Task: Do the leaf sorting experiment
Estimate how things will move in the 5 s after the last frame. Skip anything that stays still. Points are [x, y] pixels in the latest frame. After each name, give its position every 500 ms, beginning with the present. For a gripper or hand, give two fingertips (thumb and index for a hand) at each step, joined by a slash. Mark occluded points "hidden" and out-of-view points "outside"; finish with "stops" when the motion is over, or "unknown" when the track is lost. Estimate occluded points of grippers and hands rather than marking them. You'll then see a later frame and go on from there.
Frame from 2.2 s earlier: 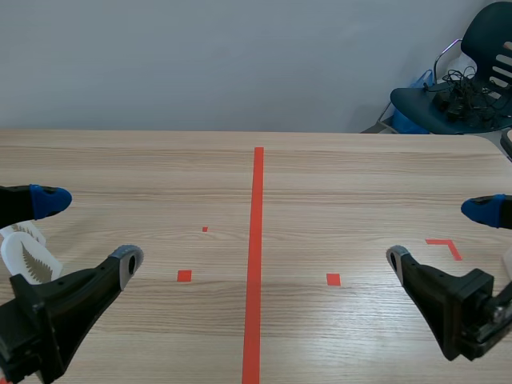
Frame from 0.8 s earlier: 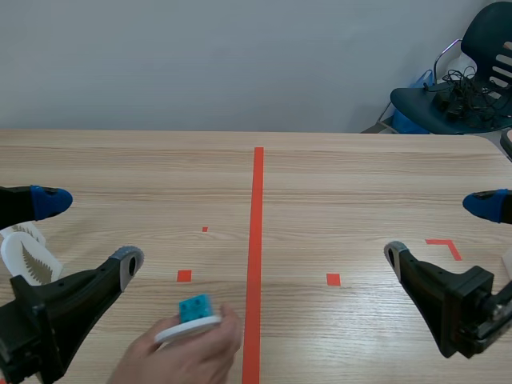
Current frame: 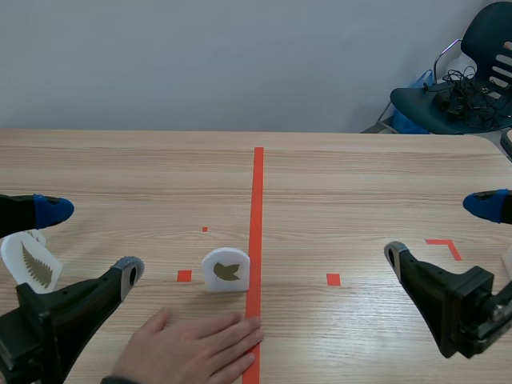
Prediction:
small white card with lobed leaf: [226, 270] [226, 270] [223, 271] [221, 272] [276, 255] [409, 231] [487, 243] [494, 257] [495, 261] stops
human hand: [167, 310]/[239, 316] outside outside outside outside outside outside outside outside [158, 352]/[246, 361] outside
robot's right gripper: [401, 240]/[476, 201] [326, 251]/[384, 209] [215, 298]/[264, 252] [218, 283]/[232, 269] [253, 236]/[258, 232] [453, 230]/[459, 228] [492, 240]/[499, 240] [504, 258]/outside [477, 174]/outside [395, 197]/[469, 157] [294, 306]/[346, 246]

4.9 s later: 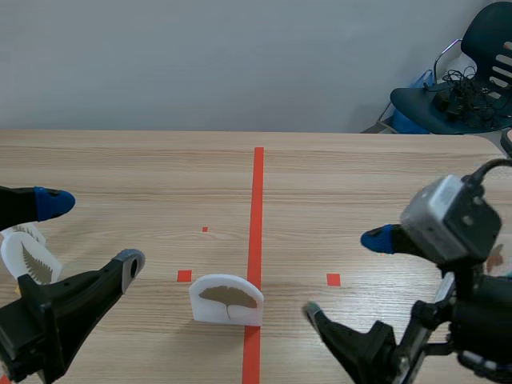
wide white card with ginkgo leaf: [226, 300] [226, 300] [233, 286] [284, 233] [416, 254] [482, 275] [507, 290] [507, 294] stops
large white card with cypress sprig: hidden hidden hidden hidden hidden hidden hidden [265, 269] [273, 266] [281, 262] [281, 262]
robot's left gripper: [71, 206]/[133, 252] [71, 206]/[133, 252] [71, 206]/[133, 252] [71, 206]/[133, 252] [71, 206]/[133, 252] [71, 206]/[133, 252] [71, 206]/[133, 252] [71, 206]/[133, 252] [80, 214]/[138, 264] [172, 269]/[221, 320] [262, 255]/[314, 294]
robot's right gripper: [313, 298]/[367, 238] [216, 309]/[265, 257] [225, 304]/[241, 285] [290, 217]/[293, 214] [480, 234]/[485, 234] outside outside outside [473, 151]/outside [474, 161]/outside [475, 162]/outside

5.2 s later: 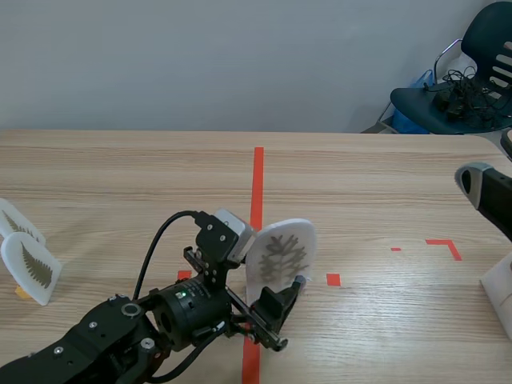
large white card with cypress sprig: [281, 262] [274, 258] [150, 204] [104, 219] [58, 234] [30, 243] stops
narrow white card with grass spike: hidden hidden hidden hidden hidden hidden hidden [213, 242] [224, 238] stops
white card with fern leaf: [32, 266] [32, 266] [32, 266] [21, 272] [10, 277] [4, 280] stops
human hand: outside outside outside outside outside outside outside [201, 263]/[248, 257] [154, 336]/[204, 307] outside outside
robot's left gripper: [264, 253]/[300, 279] [276, 265]/[278, 266] [163, 208]/[165, 208] [80, 251]/[81, 251] [41, 239]/[43, 239] [19, 215]/[42, 215] outside/[58, 67] [47, 59]/[122, 88] [56, 84]/[132, 130] [62, 159]/[114, 192] [64, 153]/[116, 186]
robot's right gripper: [475, 162]/outside [475, 163]/outside [475, 163]/outside [476, 157]/outside [476, 157]/outside [476, 157]/outside [477, 150]/outside [477, 151]/outside [477, 151]/outside [475, 158]/outside [333, 226]/[389, 184]

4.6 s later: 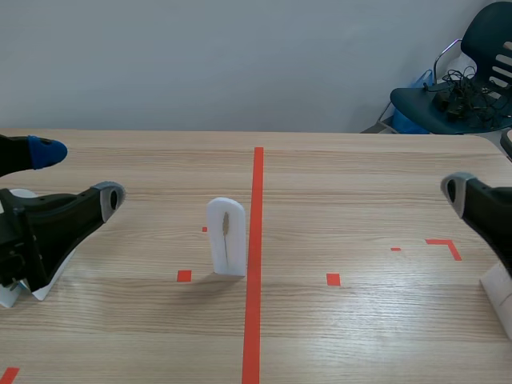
narrow white card with grass spike: [227, 237] [227, 237] [226, 238] [223, 241] [239, 205] [391, 204] [482, 220] [484, 247] stops
robot's right gripper: [460, 172]/outside [309, 245]/[360, 201] [212, 258]/[262, 219] [218, 253]/[230, 242] [244, 211]/[248, 207] [404, 217]/[410, 215] [477, 233]/[483, 233] [484, 244]/[500, 246] [504, 147]/outside [445, 121]/outside [361, 211]/[433, 168]

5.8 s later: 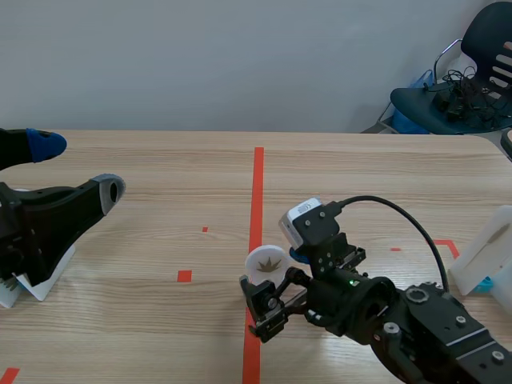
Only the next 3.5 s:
small white card with maple leaf: [267, 268] [266, 268] [263, 269] [281, 255] [377, 252] [445, 268] [458, 275] [459, 276]
robot's right gripper: [251, 273]/[295, 249] [242, 274]/[275, 252] [251, 258]/[269, 247] [261, 251]/[266, 248] [385, 234]/[391, 232] [432, 260]/[438, 260] [451, 256]/[475, 256] [413, 144]/[469, 136]

